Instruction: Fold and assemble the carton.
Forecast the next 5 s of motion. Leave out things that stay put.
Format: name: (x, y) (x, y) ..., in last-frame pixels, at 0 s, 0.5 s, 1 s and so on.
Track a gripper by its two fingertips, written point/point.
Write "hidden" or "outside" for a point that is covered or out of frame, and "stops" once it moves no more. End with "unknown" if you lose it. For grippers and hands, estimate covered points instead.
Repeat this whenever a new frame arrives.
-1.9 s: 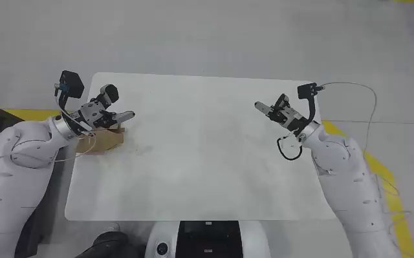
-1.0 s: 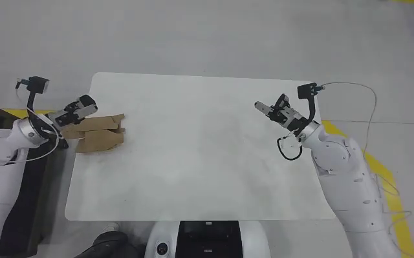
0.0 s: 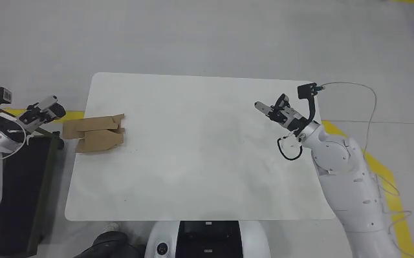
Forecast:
brown cardboard carton: (96, 133) (96, 133) (96, 133) (96, 133) (90, 124) (83, 116) (91, 111) (119, 114) (148, 116) (160, 113) (174, 114)
robot's left gripper: (61, 106)/(54, 98) (40, 125)/(34, 107) (45, 135)/(41, 112) (60, 133)/(60, 113) (67, 120)/(66, 113) (57, 105)/(57, 104) (42, 78)/(42, 78) (94, 76)/(94, 76) (128, 77)/(128, 77) (129, 78)/(129, 78) (155, 78)/(155, 78)
robot's right gripper: (255, 105)/(275, 99) (255, 105)/(275, 99) (255, 105)/(275, 99) (255, 105)/(275, 99) (255, 105)/(275, 99) (255, 105)/(275, 99) (255, 105)/(275, 99) (255, 105)/(275, 99) (255, 105)/(275, 99) (255, 105)/(275, 99) (249, 119)/(251, 119)

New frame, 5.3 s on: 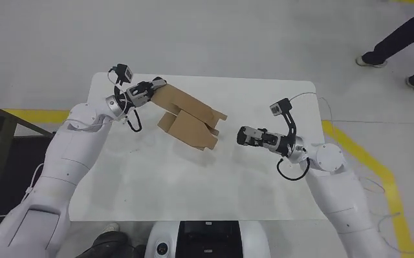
brown cardboard carton: (189, 117) (195, 117) (201, 117) (201, 119) (203, 115) (201, 116) (199, 117) (203, 120) (207, 129) (208, 133) (208, 130)
robot's left gripper: (167, 81)/(167, 81) (167, 80)/(167, 80) (178, 84)/(177, 83) (179, 86)/(179, 86) (180, 83)/(180, 83) (177, 82)/(177, 82) (176, 82)/(176, 82) (176, 91)/(171, 80) (160, 98)/(149, 79) (176, 119)/(165, 100) (183, 124)/(174, 103)
robot's right gripper: (246, 130)/(236, 134) (249, 129)/(234, 135) (238, 132)/(220, 142) (245, 130)/(223, 140) (236, 129)/(219, 140) (221, 134)/(216, 138) (217, 135)/(216, 136) (217, 134)/(217, 134) (221, 137)/(221, 138) (223, 141)/(223, 141) (223, 134)/(223, 134)

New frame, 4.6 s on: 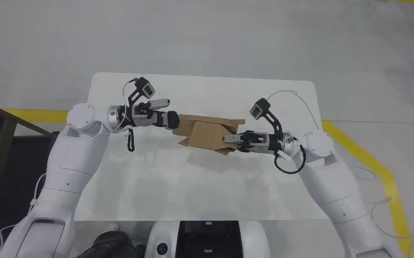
brown cardboard carton: (208, 133) (207, 129) (205, 129) (201, 131) (195, 129) (190, 125) (192, 126) (193, 127) (195, 127) stops
robot's left gripper: (179, 121)/(167, 101) (183, 124)/(174, 103) (188, 132)/(178, 108) (191, 134)/(180, 109) (193, 131)/(179, 107) (194, 122)/(194, 121) (191, 121)/(191, 121) (194, 132)/(194, 131) (196, 127)/(196, 127) (197, 127)/(196, 127) (201, 126)/(201, 126)
robot's right gripper: (223, 139)/(222, 139) (223, 134)/(223, 134) (218, 133)/(218, 133) (216, 134)/(216, 134) (213, 133)/(213, 134) (212, 133)/(212, 133) (220, 122)/(214, 133) (239, 117)/(223, 138) (246, 113)/(226, 134) (247, 111)/(223, 133) (238, 112)/(215, 133)

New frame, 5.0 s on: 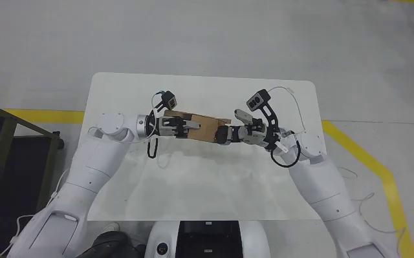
brown cardboard carton: (197, 126) (195, 124) (194, 122) (192, 120) (191, 122) (189, 124) (189, 128) (190, 135) (191, 138) (188, 130) (185, 121)
robot's left gripper: (201, 126)/(201, 126) (201, 127)/(201, 126) (193, 121)/(193, 121) (192, 117)/(192, 117) (191, 114)/(191, 113) (186, 117)/(186, 117) (187, 123)/(187, 123) (191, 132)/(191, 132) (191, 135)/(191, 135) (185, 127)/(185, 126) (180, 118)/(180, 117)
robot's right gripper: (238, 112)/(215, 133) (219, 116)/(204, 136) (240, 106)/(217, 127) (232, 115)/(210, 136) (217, 120)/(197, 141) (230, 114)/(209, 135) (231, 113)/(210, 135) (232, 107)/(211, 128) (226, 108)/(207, 130) (239, 100)/(215, 123) (247, 99)/(222, 120)

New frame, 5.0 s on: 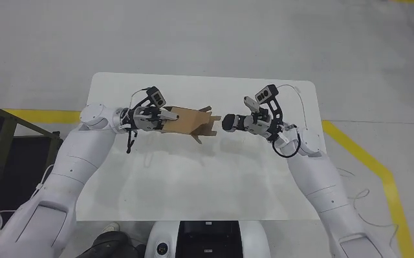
brown cardboard carton: (185, 121) (184, 117) (185, 117) (186, 117) (188, 118) (190, 118) (190, 119) (188, 121) (186, 122) (185, 129) (184, 132)
robot's left gripper: (180, 118)/(180, 117) (178, 114)/(178, 113) (177, 110)/(177, 110) (183, 113)/(183, 112) (187, 114)/(187, 114) (190, 113)/(189, 113) (192, 116)/(191, 115) (189, 116)/(189, 115) (185, 118)/(185, 117) (182, 121)/(182, 121) (182, 127)/(182, 127)
robot's right gripper: (247, 99)/(222, 120) (239, 104)/(219, 128) (226, 115)/(216, 136) (216, 120)/(208, 141) (212, 123)/(204, 143) (209, 125)/(203, 144) (206, 126)/(201, 145) (208, 123)/(202, 142) (221, 113)/(211, 133) (227, 123)/(220, 138) (228, 137)/(224, 145)

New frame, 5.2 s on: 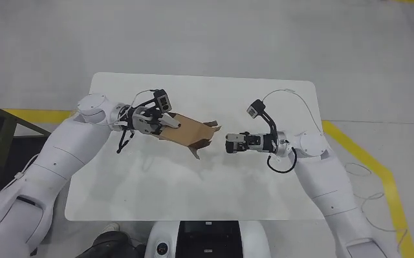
brown cardboard carton: (184, 132) (185, 130) (183, 128) (183, 127) (184, 127) (186, 128) (186, 128) (183, 124) (182, 125) (180, 126) (177, 126)
robot's left gripper: (181, 127)/(181, 126) (183, 124)/(183, 124) (182, 121)/(182, 121) (185, 119)/(185, 119) (185, 119)/(185, 118) (187, 119)/(187, 119) (188, 120)/(188, 119) (184, 118)/(184, 118) (182, 118)/(182, 118) (181, 117)/(181, 117) (180, 114)/(179, 113)
robot's right gripper: (228, 137)/(224, 144) (217, 145)/(216, 150) (214, 139)/(211, 146) (207, 138)/(206, 145) (201, 142)/(202, 147) (199, 141)/(202, 145) (199, 137)/(203, 143) (209, 128)/(209, 136) (214, 121)/(214, 131) (208, 126)/(209, 134) (206, 128)/(208, 136)

